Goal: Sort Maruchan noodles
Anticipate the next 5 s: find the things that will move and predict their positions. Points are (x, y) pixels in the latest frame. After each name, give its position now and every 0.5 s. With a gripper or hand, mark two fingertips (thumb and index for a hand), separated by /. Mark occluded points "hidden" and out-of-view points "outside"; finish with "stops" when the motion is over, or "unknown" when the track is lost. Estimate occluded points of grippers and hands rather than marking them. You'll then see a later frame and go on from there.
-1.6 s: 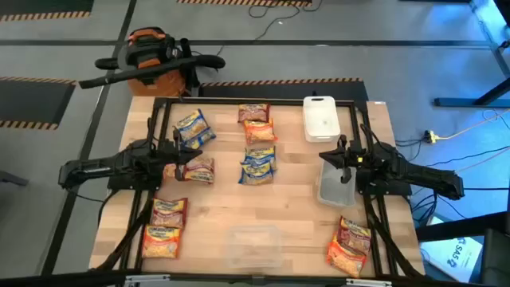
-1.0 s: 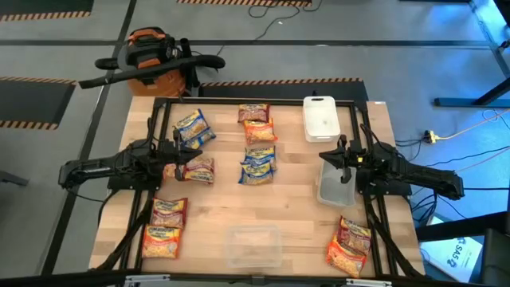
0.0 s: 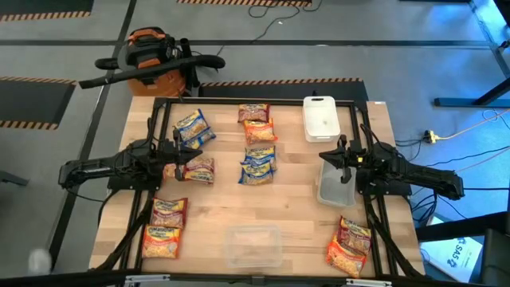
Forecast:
clear plastic container: (253, 246) (253, 246) (253, 246) (253, 246) (253, 246) (253, 246) (253, 246) (253, 246) (253, 246) (256, 244) (262, 236)
orange and black shop vacuum: (156, 67) (156, 67) (156, 67) (156, 67) (156, 67) (156, 67) (156, 66) (150, 65) (143, 62) (131, 57) (120, 52)
hand on the left: outside outside outside outside outside (97, 120)/(93, 124) (68, 115)/(63, 123) (56, 117)/(51, 124) (67, 113)/(62, 119) (80, 105)/(76, 112) (81, 104)/(78, 110)
hand on the right: outside outside outside outside outside (139, 49)/(151, 37) (138, 47)/(151, 36) (136, 40)/(150, 34) (129, 37)/(144, 32) (120, 35)/(131, 27) (115, 40)/(120, 33)
robot's left gripper: (203, 152)/(203, 152) (200, 144)/(200, 144) (201, 147)/(201, 147) (221, 164)/(221, 164) (248, 159)/(248, 159) (257, 190)/(255, 197) (258, 215)/(256, 222) (259, 221)/(258, 228) (258, 221)/(257, 228) (257, 224)/(257, 225) (254, 210)/(254, 210)

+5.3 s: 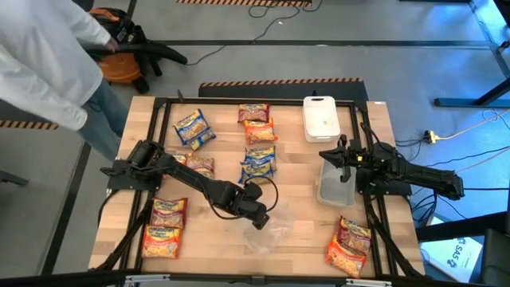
clear plastic container: (267, 228) (265, 230) (265, 230) (265, 230) (265, 230) (265, 230) (267, 228) (273, 223) (278, 218) (269, 221) (263, 224)
hand on the right: (112, 52)/(117, 48) (92, 54)/(97, 50) outside (236, 24)/(252, 43) (279, 21)/(290, 36) (323, 19)/(329, 28) (349, 18)/(352, 24) outside outside outside outside
robot's left gripper: (254, 209)/(254, 209) (252, 211)/(254, 213) (261, 197)/(262, 202) (286, 193)/(284, 201) (292, 199)/(288, 208) (288, 203)/(283, 212) (283, 202)/(279, 209) (281, 201)/(281, 202) (271, 195)/(271, 195) (262, 196)/(262, 196) (255, 198)/(255, 200)

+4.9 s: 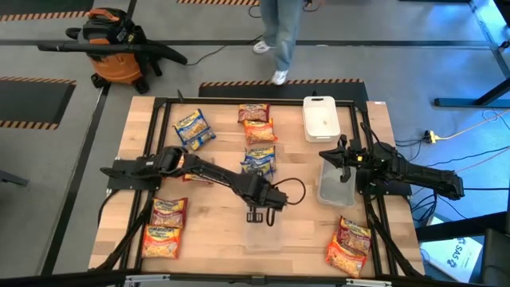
robot's left gripper: (255, 198)/(255, 198) (256, 196)/(256, 203) (249, 174)/(249, 181) (252, 154)/(254, 162) (261, 152)/(262, 162) (260, 158)/(260, 168) (255, 164)/(256, 173) (256, 168)/(256, 174) (256, 170)/(256, 170) (257, 165)/(257, 165) (258, 173)/(258, 173)

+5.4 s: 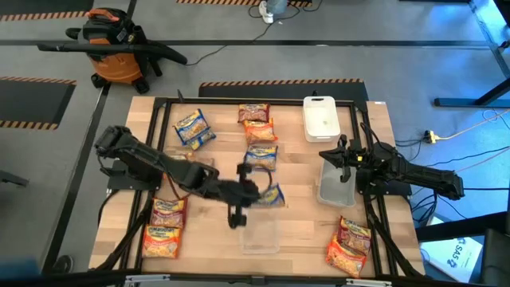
blue noodle packet: (267, 196) (263, 210) (260, 207) (258, 206) (255, 206) stops
robot's left gripper: (264, 197)/(264, 197) (263, 208)/(263, 208) (260, 203)/(260, 203) (258, 202)/(258, 202) stops
robot's right gripper: (319, 154)/(319, 154) (319, 154)/(319, 154) (319, 154)/(319, 154) (319, 154)/(319, 154) (319, 154)/(319, 154) (319, 154)/(319, 154) (319, 154)/(319, 154) (319, 154)/(319, 154) (320, 152)/(320, 152) (319, 154)/(319, 154) (303, 165)/(303, 165)

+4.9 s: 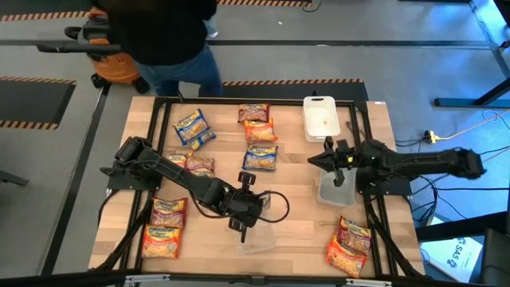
orange and black shop vacuum: (116, 50) (114, 50) (92, 39) (58, 28) (26, 22) hidden hidden hidden hidden hidden hidden
hand on the left: outside (116, 18)/(110, 23) (98, 8)/(92, 14) outside outside outside outside outside outside outside outside
robot's right gripper: (307, 161)/(307, 161) (288, 181)/(288, 181) (277, 197)/(277, 197) (264, 204)/(264, 204) (265, 211)/(265, 211) (266, 212)/(266, 212) (266, 212)/(266, 212) (266, 212)/(266, 212) (265, 212)/(265, 212) (265, 212)/(265, 212) (269, 208)/(269, 208)

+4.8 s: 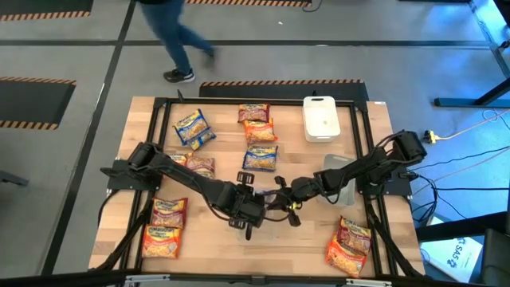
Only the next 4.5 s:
robot's left gripper: (250, 194)/(249, 200) (249, 195)/(249, 202) (249, 189)/(249, 196) (250, 180)/(251, 187) (230, 166)/(231, 172) stops
robot's right gripper: (267, 210)/(267, 210) (273, 200)/(273, 200) (276, 187)/(276, 187) (275, 156)/(275, 153) (273, 149)/(277, 139) (269, 149)/(276, 141) (269, 151)/(274, 145) (271, 151)/(272, 149) (270, 151)/(270, 151) (267, 153)/(267, 153)

